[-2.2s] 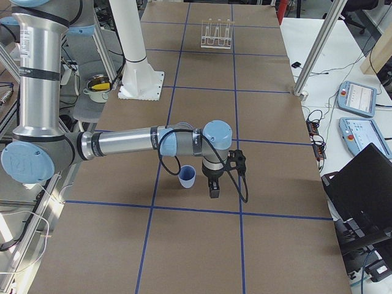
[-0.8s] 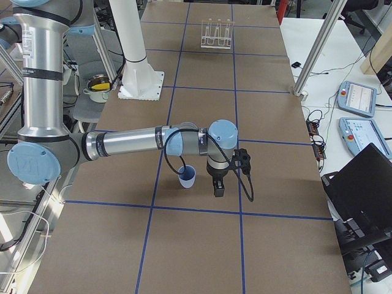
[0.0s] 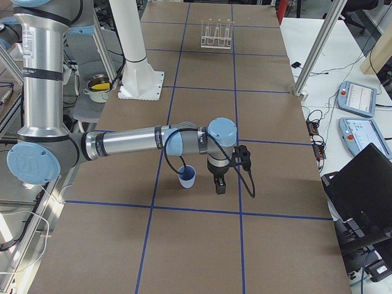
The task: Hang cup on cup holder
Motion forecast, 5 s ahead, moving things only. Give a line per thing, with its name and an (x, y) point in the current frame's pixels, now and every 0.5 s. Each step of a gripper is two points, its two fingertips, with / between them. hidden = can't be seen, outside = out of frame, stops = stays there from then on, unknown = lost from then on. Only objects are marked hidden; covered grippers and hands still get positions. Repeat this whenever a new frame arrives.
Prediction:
light blue cup: (187, 176) (187, 176) (187, 176) (187, 176) (187, 176) (187, 176) (187, 176) (187, 176) (188, 175) (194, 166) (210, 146)
robot's right gripper: (214, 170)/(218, 190) (209, 170)/(215, 189) (201, 167)/(205, 186) (193, 166)/(197, 185) (190, 169)/(194, 187) (188, 170)/(191, 187) (186, 170)/(190, 187) (185, 173)/(189, 188) (186, 179)/(187, 185) (192, 175)/(192, 176) (202, 156)/(202, 157)

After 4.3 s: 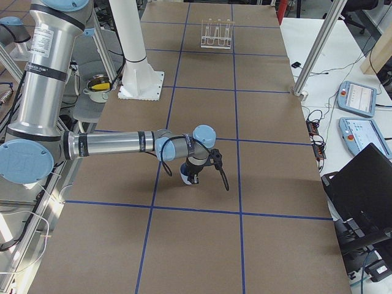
light blue cup: (188, 174) (204, 153) (220, 133) (231, 111) (239, 88) (243, 69) (240, 61) (227, 48) (214, 36) (208, 27) (205, 21)
robot's left gripper: outside outside outside (232, 1)/(230, 5) (237, 7)/(236, 9) (235, 13)/(237, 13) (227, 23)/(232, 19) (225, 24)/(232, 18) (225, 30)/(233, 19) (221, 26)/(231, 13) (213, 22)/(222, 7)
robot's right gripper: (189, 178)/(189, 179) (197, 165)/(197, 166) (213, 141)/(213, 142) (230, 117)/(230, 118) (238, 95)/(238, 96) (236, 74)/(236, 75) (229, 64)/(228, 65) (213, 54)/(213, 55) (207, 42)/(206, 42) (204, 32)/(203, 33) (201, 28)/(201, 29)

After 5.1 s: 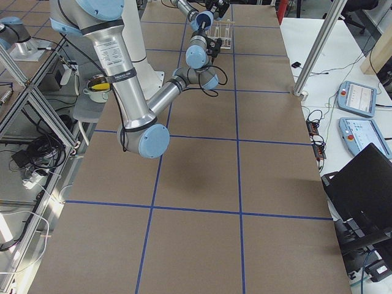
light blue cup: (205, 19) (203, 18) (201, 17) (200, 17) (199, 17) (198, 16) (198, 16) (198, 16) (204, 15) (218, 14) (225, 17)
robot's left gripper: (210, 22)/(220, 6) (205, 22)/(214, 6) (201, 22)/(211, 6) (199, 22)/(208, 6) (196, 22)/(205, 7) (195, 22)/(204, 7) (194, 22)/(202, 8) (194, 20)/(201, 8) (204, 17)/(211, 5) (218, 18)/(223, 6) (230, 20)/(234, 12)
robot's right gripper: (201, 28)/(201, 28) (201, 26)/(200, 27) (198, 24)/(198, 25) (196, 24)/(196, 25) (195, 25)/(195, 26) (195, 24)/(195, 25) (195, 24)/(195, 26) (198, 19)/(194, 31) (208, 23)/(203, 41) (223, 45)/(221, 63) (235, 73)/(236, 91)

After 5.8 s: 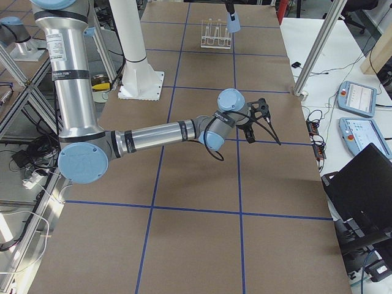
light blue cup: (233, 22) (231, 20) (228, 19) (228, 20) (229, 22) (229, 22) (229, 23) (228, 25) (227, 28) (227, 30) (227, 33)
robot's left gripper: (231, 19)/(233, 21) (225, 17)/(227, 22) (226, 14)/(227, 20) (227, 16)/(229, 21) (228, 18)/(230, 23) (229, 17)/(231, 22) (228, 18)/(230, 23) (227, 20)/(230, 25) (227, 23)/(229, 28) stops
robot's right gripper: (247, 119)/(252, 137) (245, 135)/(251, 153) (244, 140)/(251, 158) (243, 143)/(249, 161) (242, 144)/(248, 162) (242, 143)/(247, 162) (239, 140)/(244, 159) (237, 141)/(242, 159) stops

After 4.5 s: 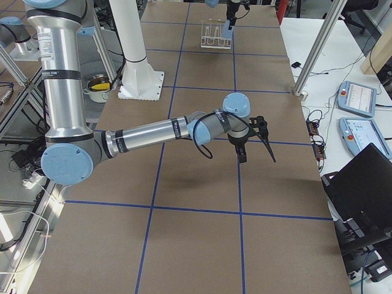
robot's left gripper: (227, 25)/(229, 30) (227, 25)/(229, 31) (226, 24)/(229, 31) (228, 12)/(229, 18) outside/(229, 3) outside outside stops
robot's right gripper: (236, 142)/(241, 160) (236, 142)/(241, 160) (237, 141)/(242, 159) (237, 142)/(241, 161) (234, 146)/(239, 164) (229, 150)/(234, 169) (223, 157)/(227, 175) (219, 157)/(222, 176) stops

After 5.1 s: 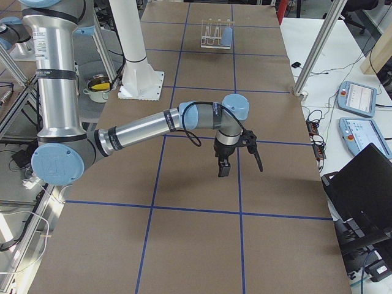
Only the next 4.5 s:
robot's right gripper: (217, 157)/(221, 176) (218, 156)/(221, 175) (219, 154)/(223, 172) (220, 153)/(224, 171) stops

